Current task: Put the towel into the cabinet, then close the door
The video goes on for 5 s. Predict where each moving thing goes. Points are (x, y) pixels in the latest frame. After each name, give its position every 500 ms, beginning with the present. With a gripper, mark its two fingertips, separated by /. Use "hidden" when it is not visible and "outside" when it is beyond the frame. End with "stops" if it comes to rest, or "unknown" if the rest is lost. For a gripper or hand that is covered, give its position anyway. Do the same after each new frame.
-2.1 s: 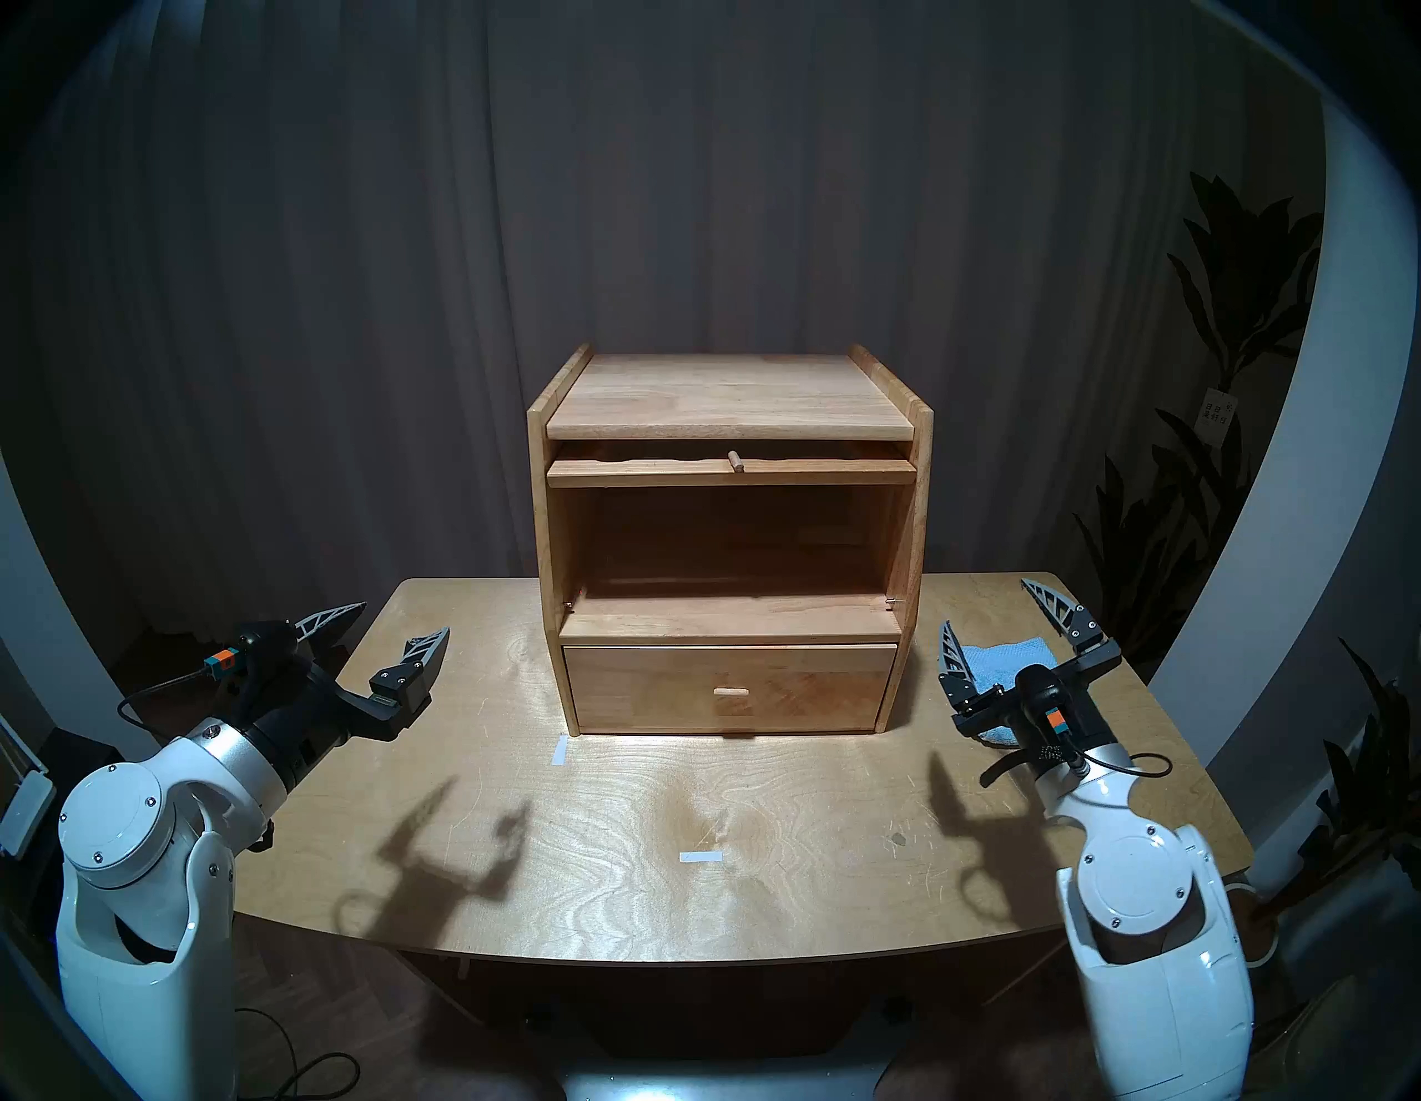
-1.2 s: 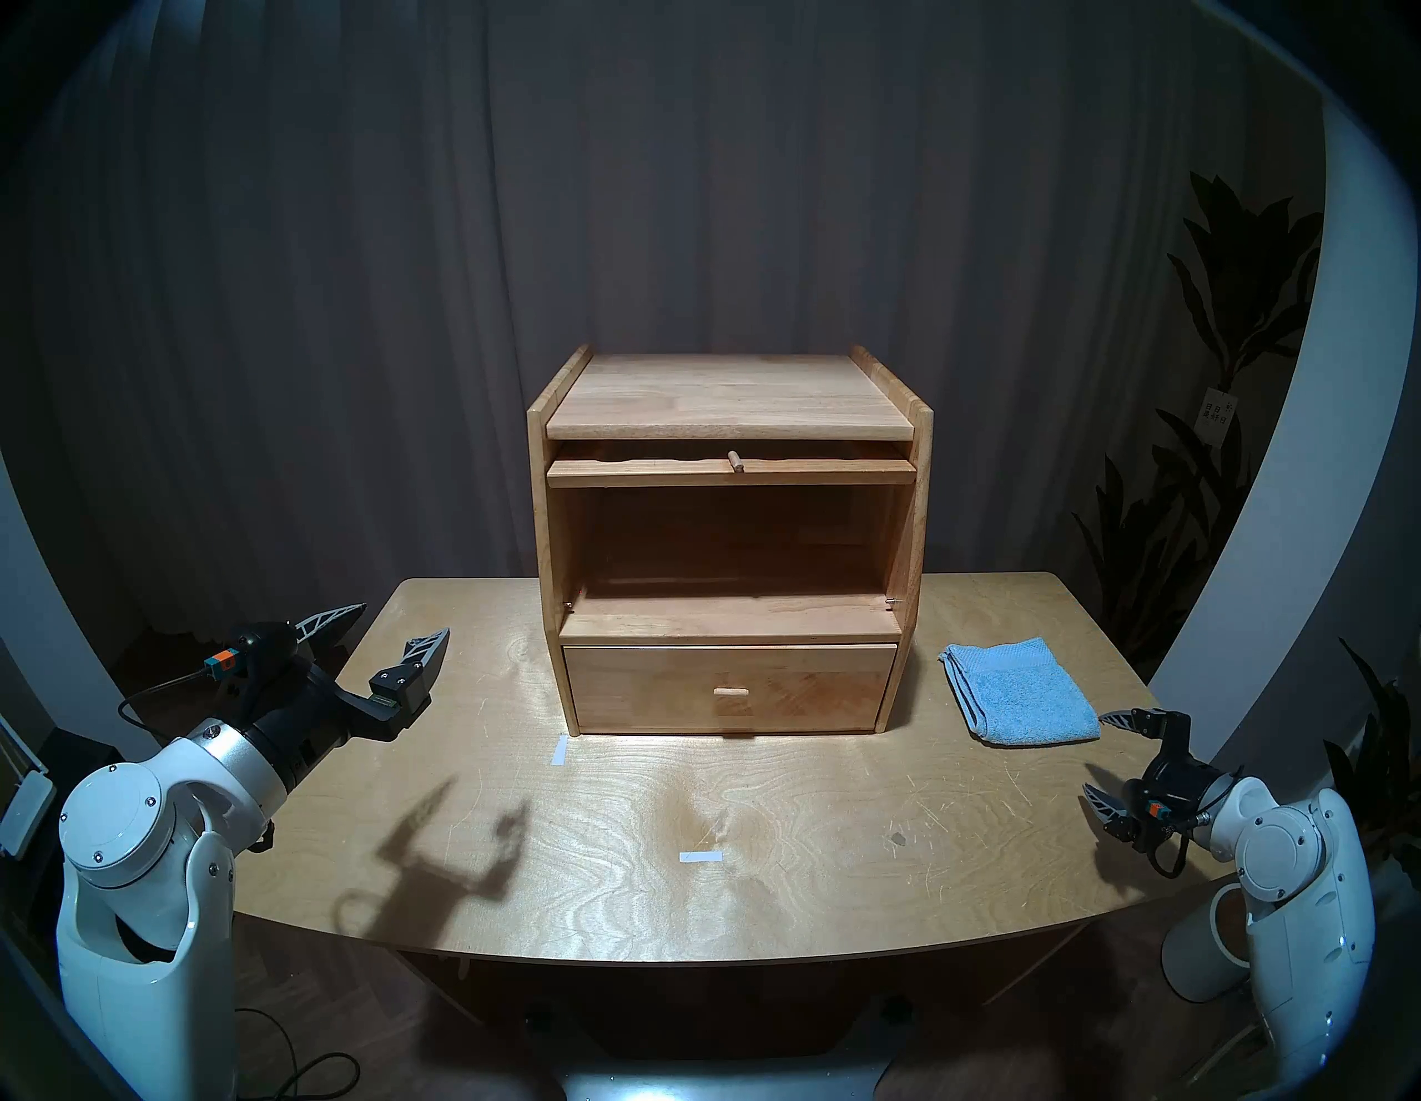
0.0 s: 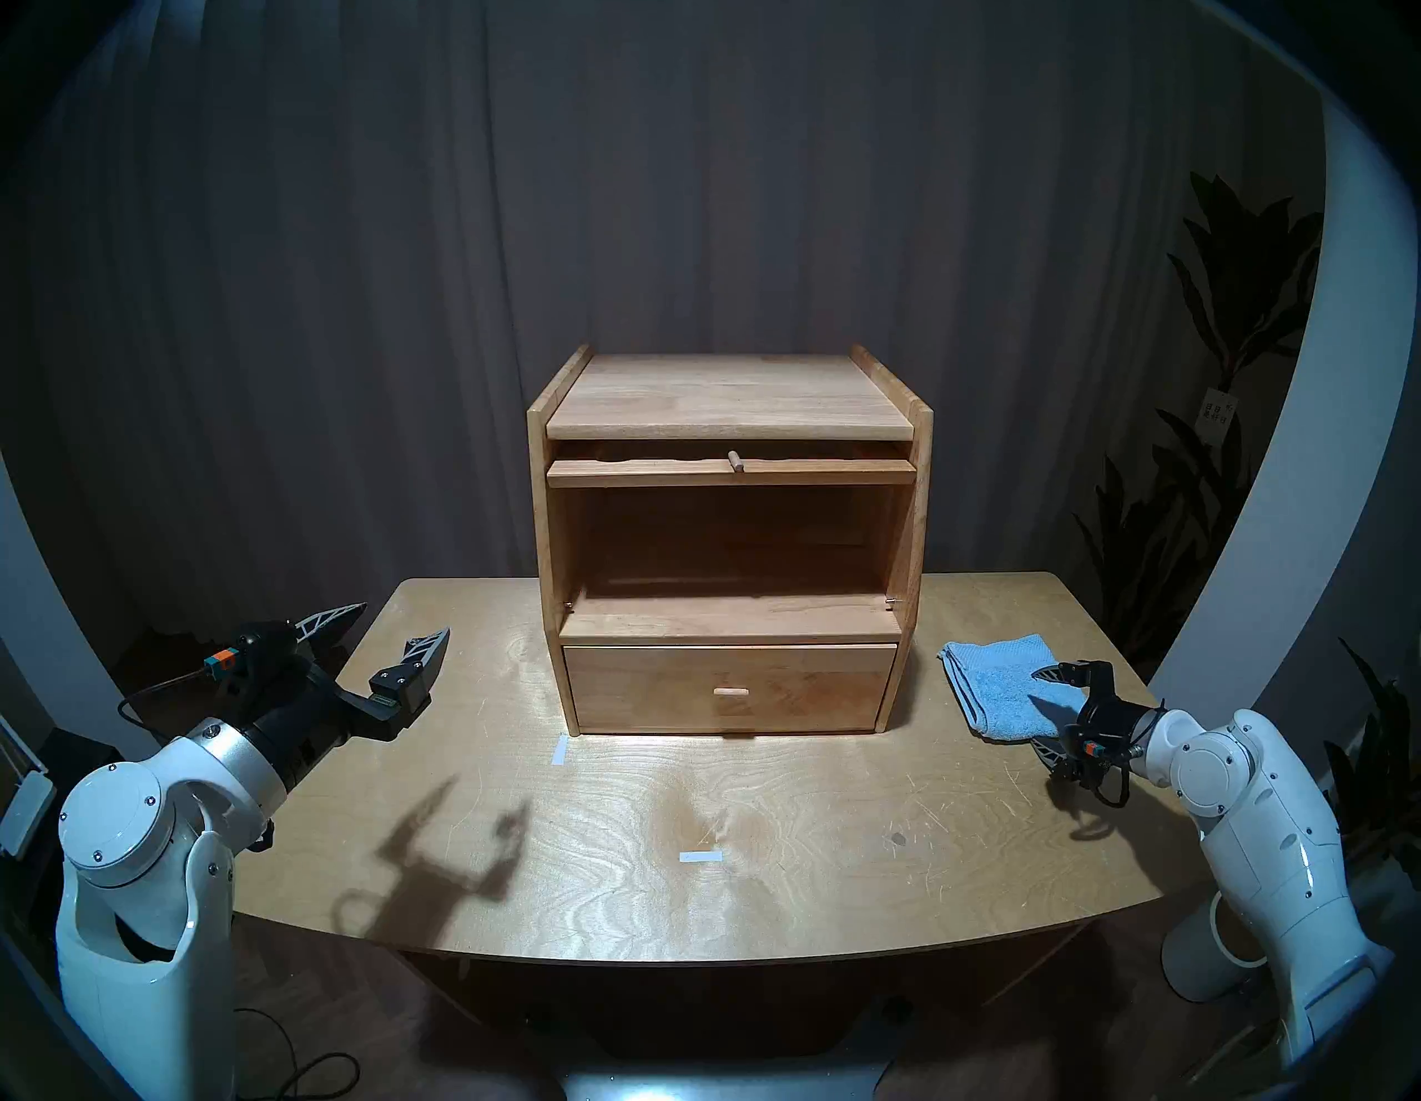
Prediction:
blue towel: (1012, 686) (994, 660) (990, 608) (1039, 473) (1019, 446) (885, 521) (776, 585) (768, 602) (770, 573) (759, 558) (739, 554)
robot's right gripper: (1026, 666)/(1023, 723) (1010, 663)/(1009, 689) (1013, 560)/(1012, 562) (1078, 415)/(1076, 418) (1065, 365)/(1062, 368) (929, 425)/(926, 428) (810, 506)/(808, 508) (804, 529)/(801, 530) (807, 506)/(805, 505) (788, 530)/(787, 529) (785, 494)/(783, 494)

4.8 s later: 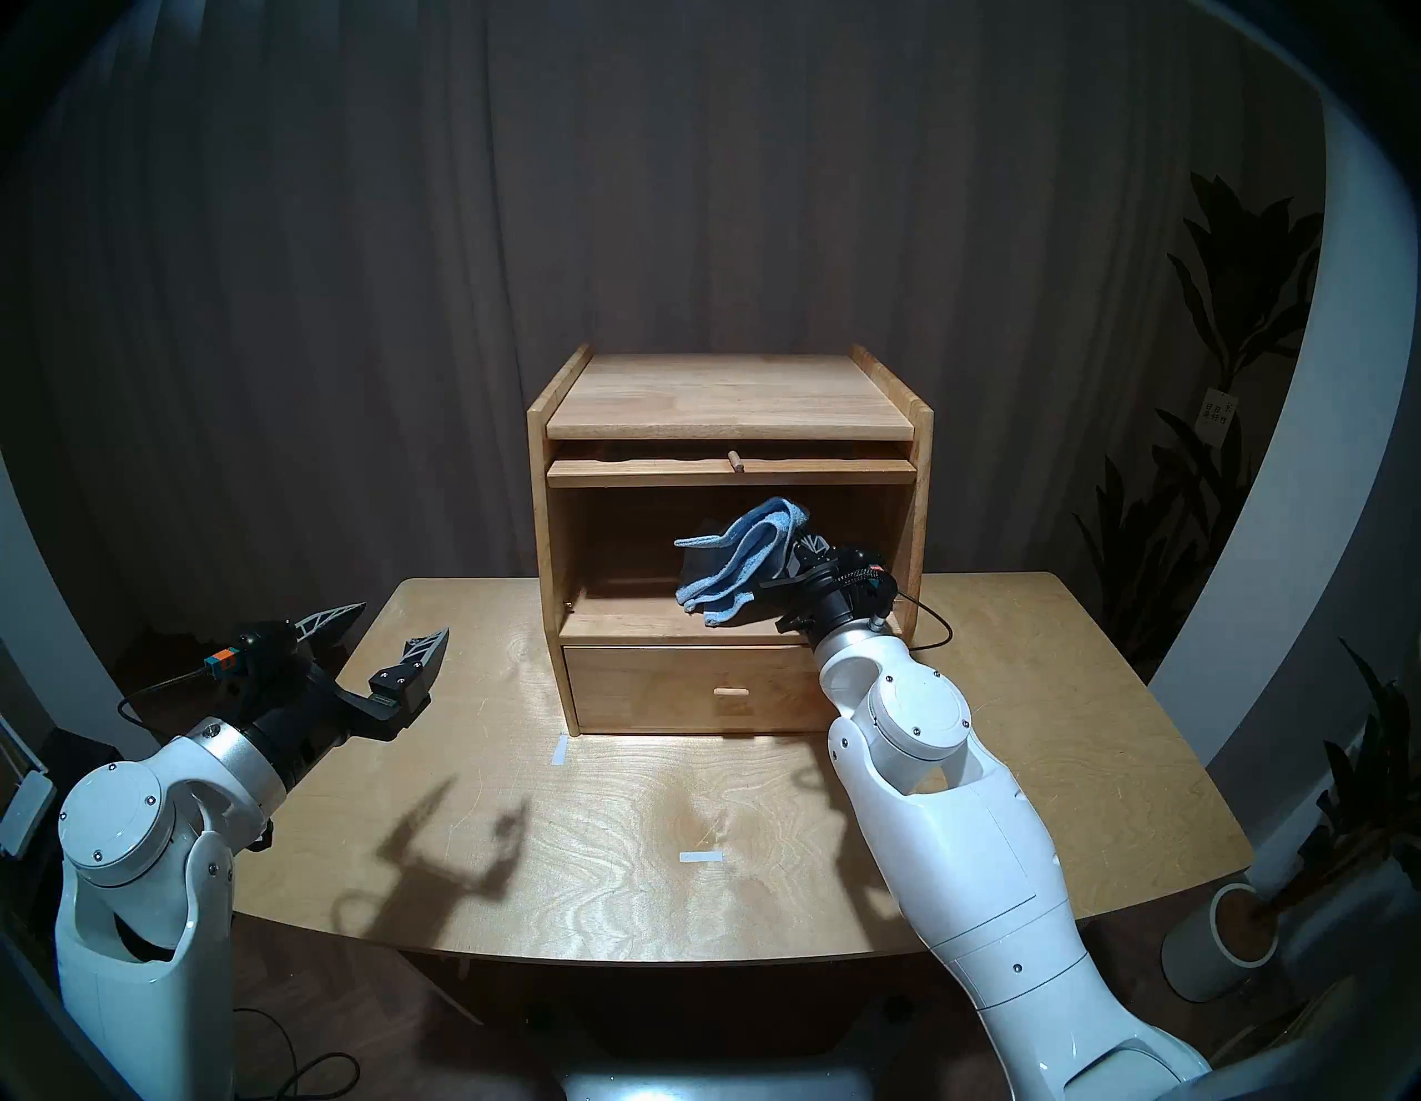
blue towel: (746, 559) (729, 547) (714, 535) (713, 524) (708, 516) (718, 519) (714, 518) (704, 515) (725, 534) (729, 530) (702, 524)
robot's right gripper: (784, 519)/(782, 519) (771, 500)/(769, 500) (746, 511)/(744, 512) (750, 500)/(748, 500) (737, 473)/(735, 474) (753, 489)/(751, 489) (738, 493)/(736, 494) (771, 447)/(716, 477) (808, 505)/(754, 533) (770, 498)/(768, 498) (743, 530)/(741, 530)

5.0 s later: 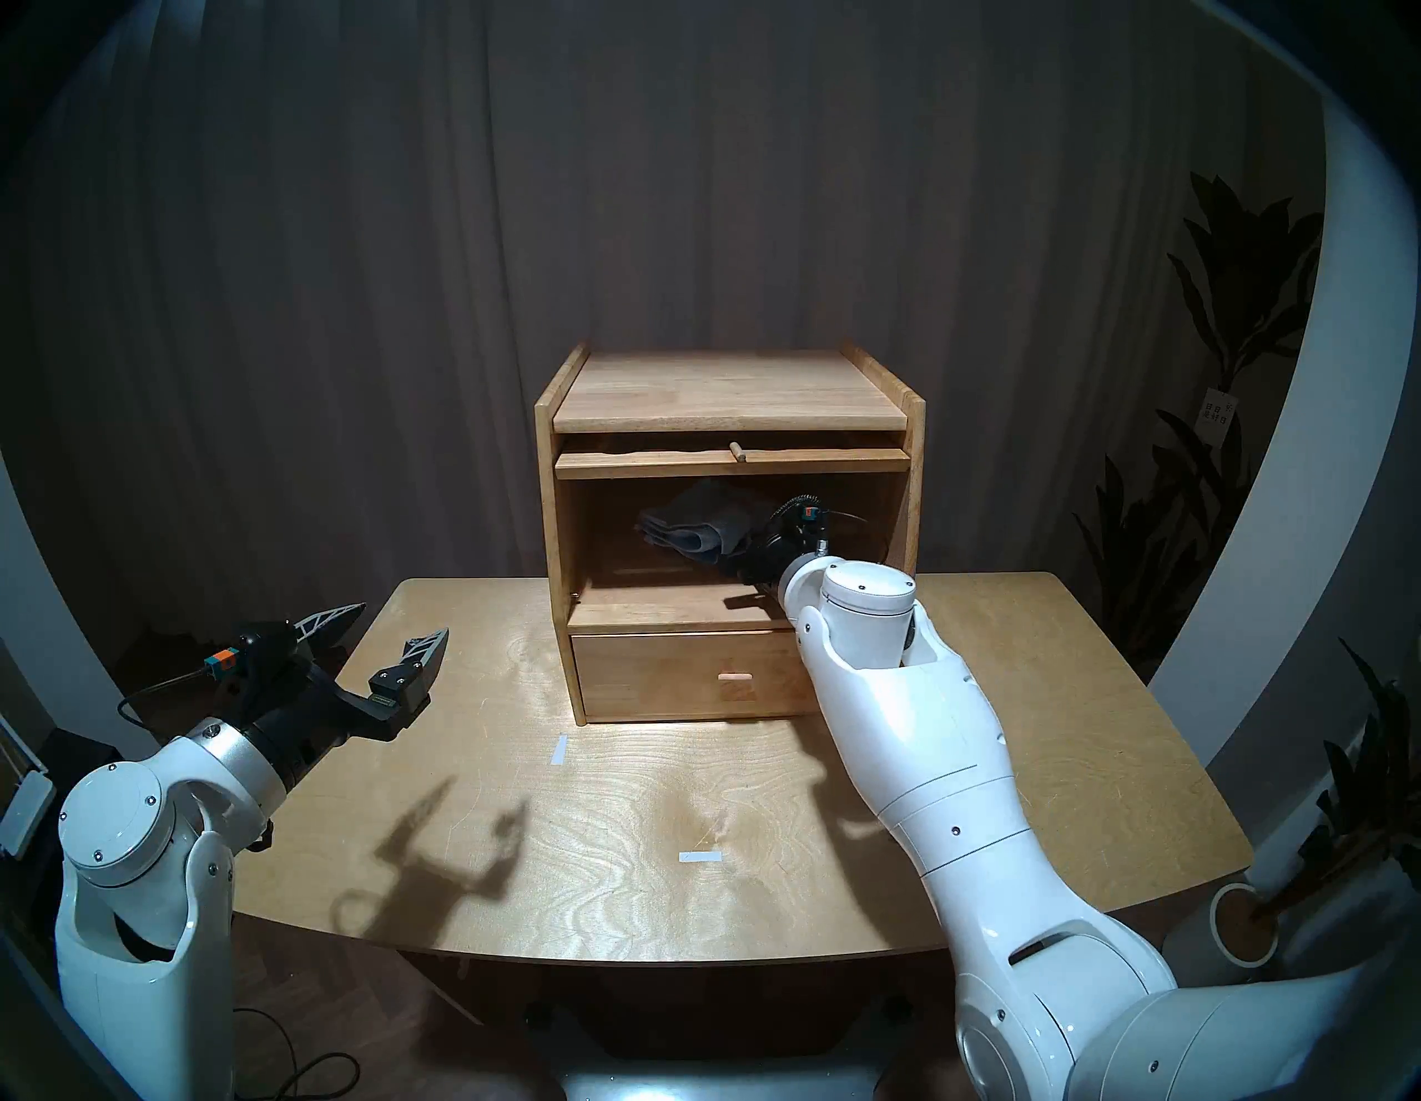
robot's left gripper: (365, 608)/(439, 629) (365, 608)/(439, 629) (365, 608)/(439, 629) (365, 610)/(438, 630) (364, 613)/(437, 633) (364, 615)/(436, 635) (363, 617)/(436, 636) (364, 615)/(436, 635) (364, 613)/(437, 633) (364, 606)/(437, 626) (400, 526)/(479, 564)
robot's right gripper: (743, 530)/(741, 530) (730, 489)/(688, 491) (780, 531)/(723, 537) (738, 530)/(678, 546) (829, 471)/(767, 491) (890, 473)/(826, 498) (1011, 523)/(946, 539) (1153, 635)/(1087, 631) (1102, 579)/(1038, 571) (1057, 564)/(994, 561) (1048, 542)/(985, 541)

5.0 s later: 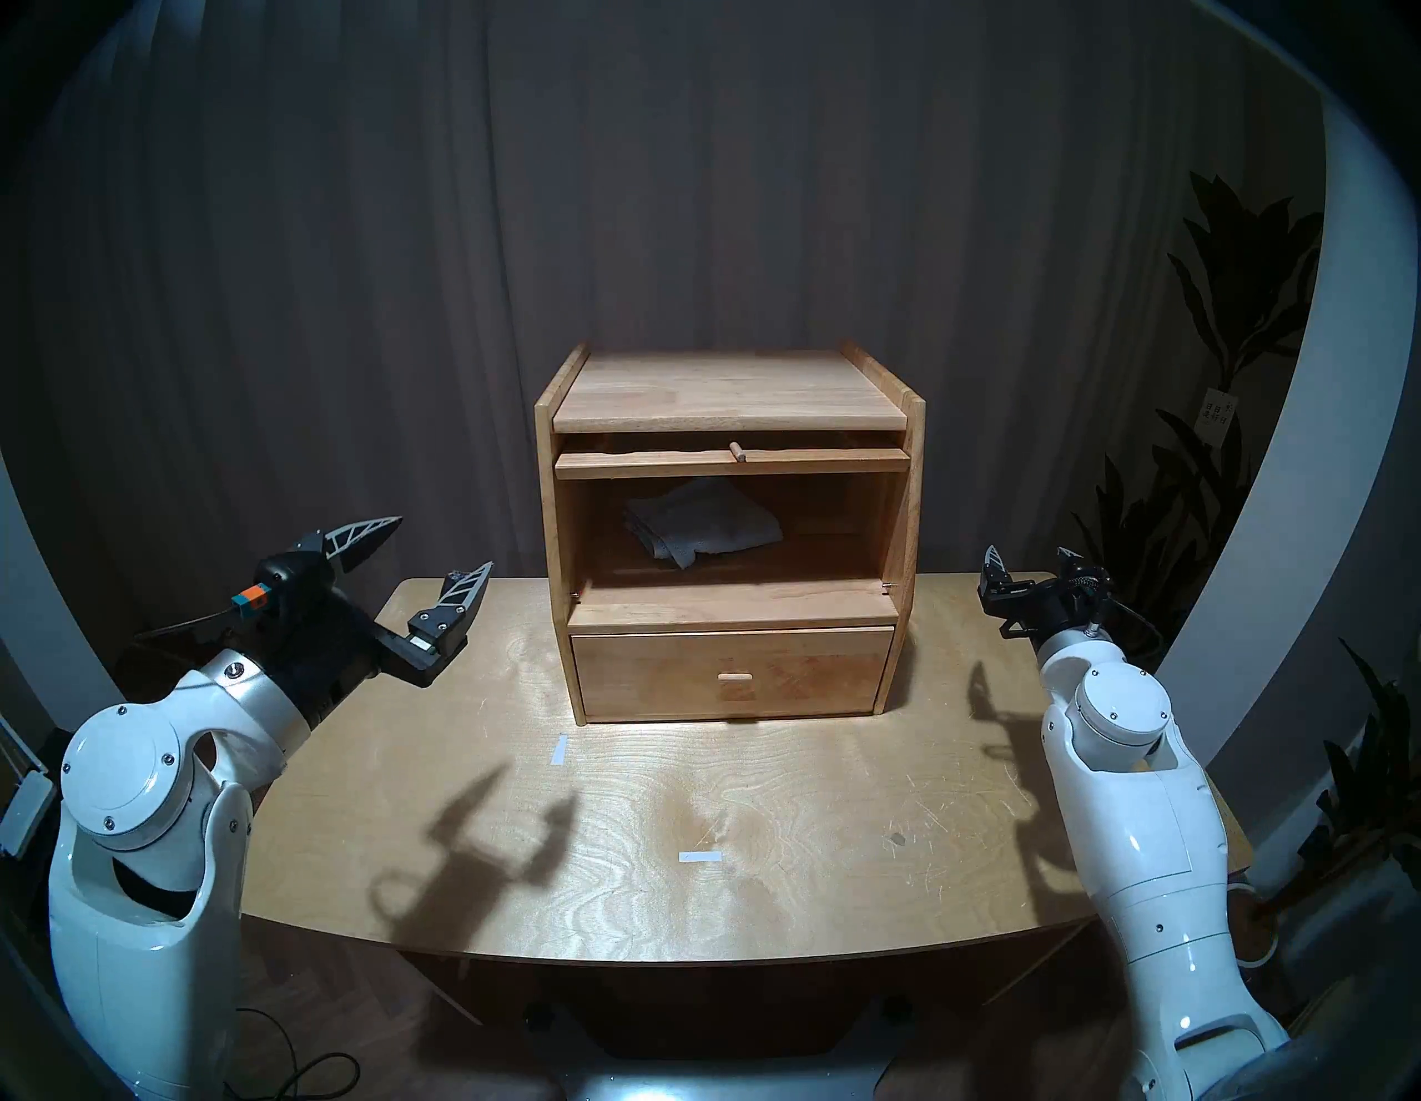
robot's left gripper: (400, 526)/(479, 564) (460, 483)/(531, 558) (508, 494)/(544, 582) (551, 477)/(562, 563) (580, 480)/(581, 558) (601, 462)/(602, 538) (614, 453)/(614, 526) (620, 437)/(619, 508) (668, 446)/(655, 520) (619, 417)/(609, 492) (643, 425)/(634, 501)
robot's right gripper: (1048, 542)/(985, 541) (1045, 521)/(982, 521) (1048, 518)/(985, 519) (1049, 512)/(985, 514) (1050, 507)/(987, 510) (1051, 505)/(987, 508) (1052, 504)/(988, 508) (1053, 502)/(989, 506) (1057, 495)/(992, 498) stops

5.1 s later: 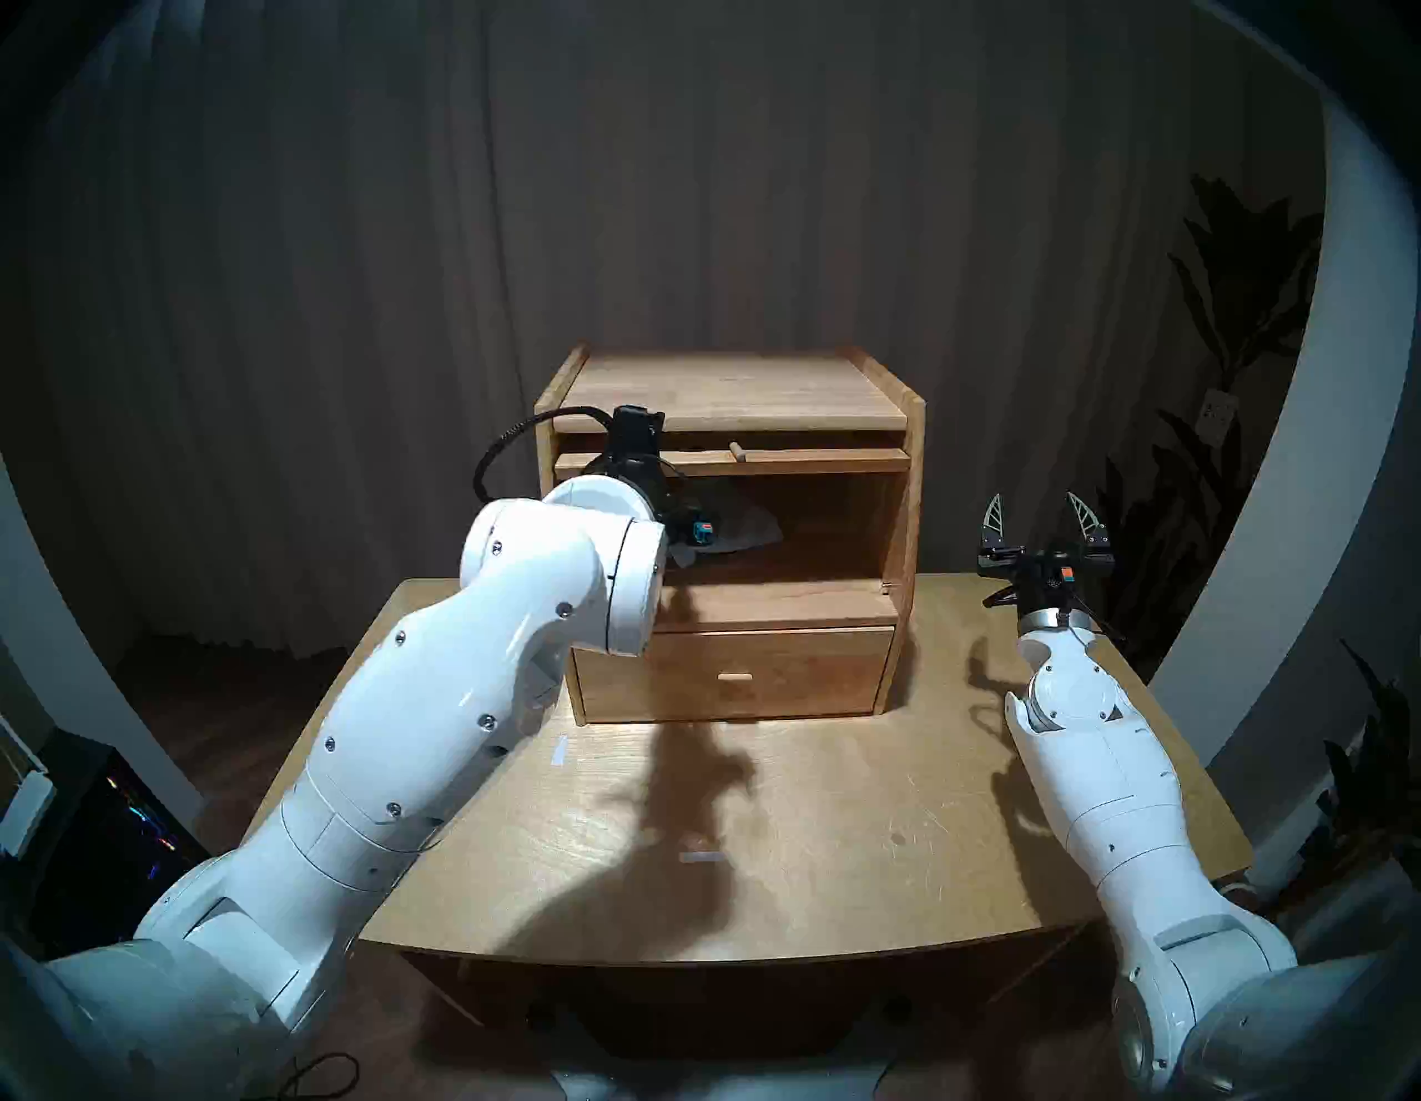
cabinet door with wavy window: (733, 453) (733, 453) (733, 453) (733, 453) (733, 453) (733, 454) (733, 463) (733, 482) (736, 499) (739, 515) (731, 526)
robot's left gripper: (643, 427)/(634, 503) (622, 429)/(617, 502) (641, 441)/(635, 512) (616, 438)/(613, 506) (620, 436)/(618, 504) (624, 443)/(624, 453) (618, 453)/(618, 465) (614, 491)/(614, 503) (608, 524)/(608, 536) (614, 552)/(614, 563) (681, 639)/(674, 710)

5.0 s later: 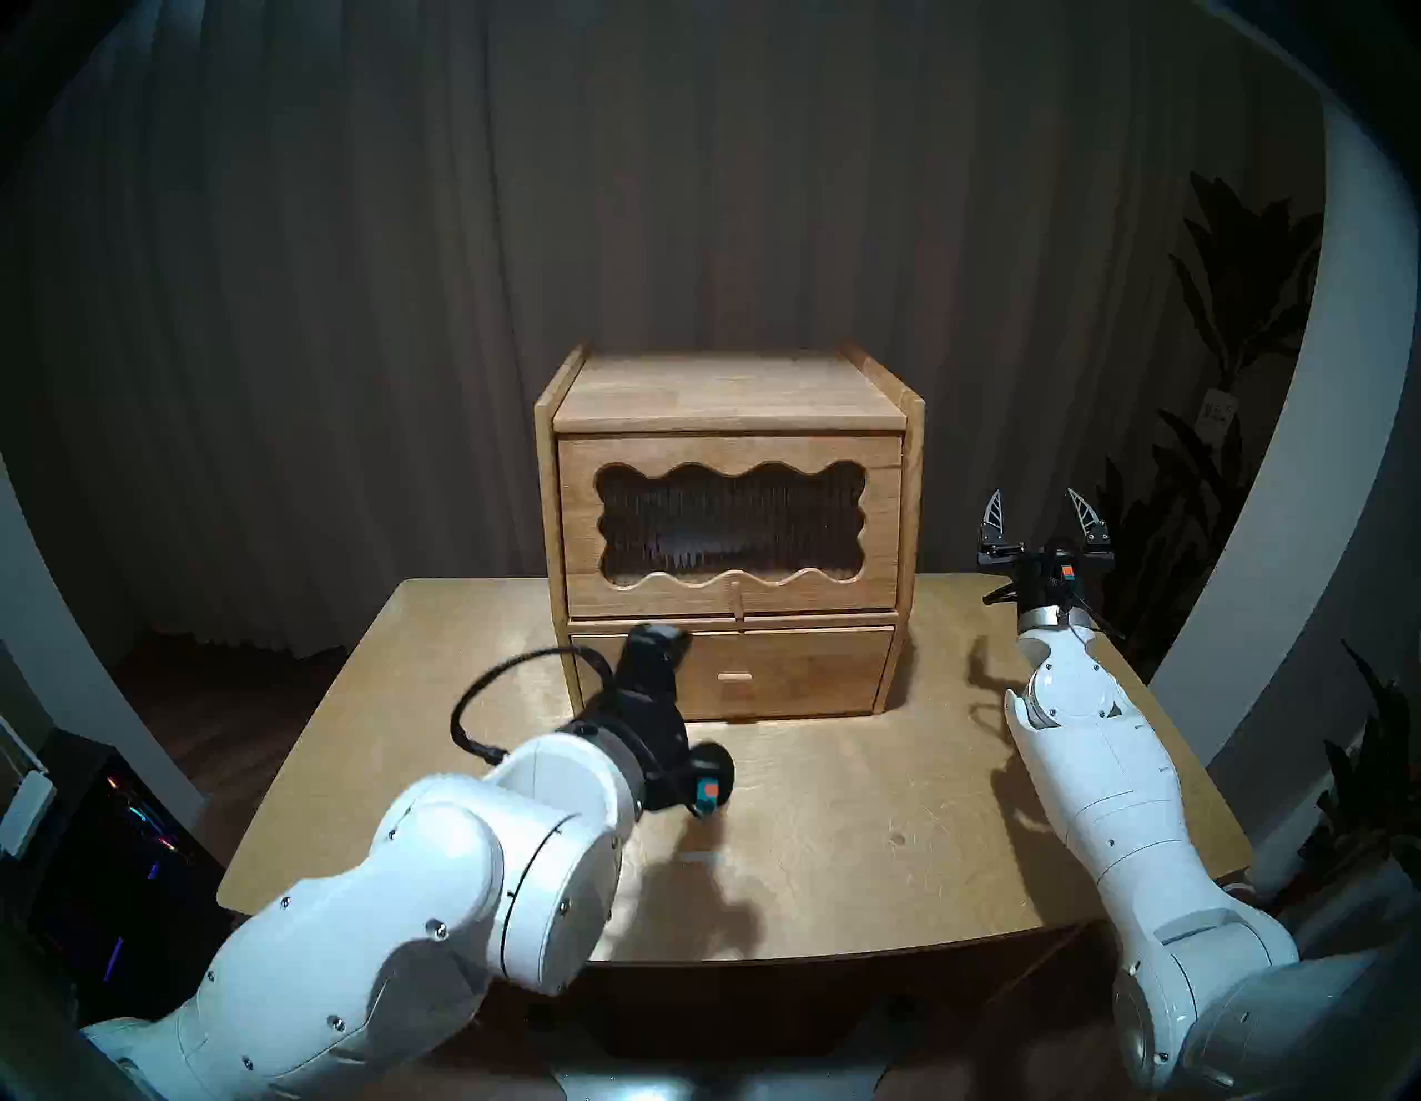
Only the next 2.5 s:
robot's left gripper: (681, 639)/(674, 710) (681, 657)/(689, 744) (557, 503)/(600, 581) (430, 436)/(505, 494) (370, 492)/(446, 518) (404, 513)/(471, 520)

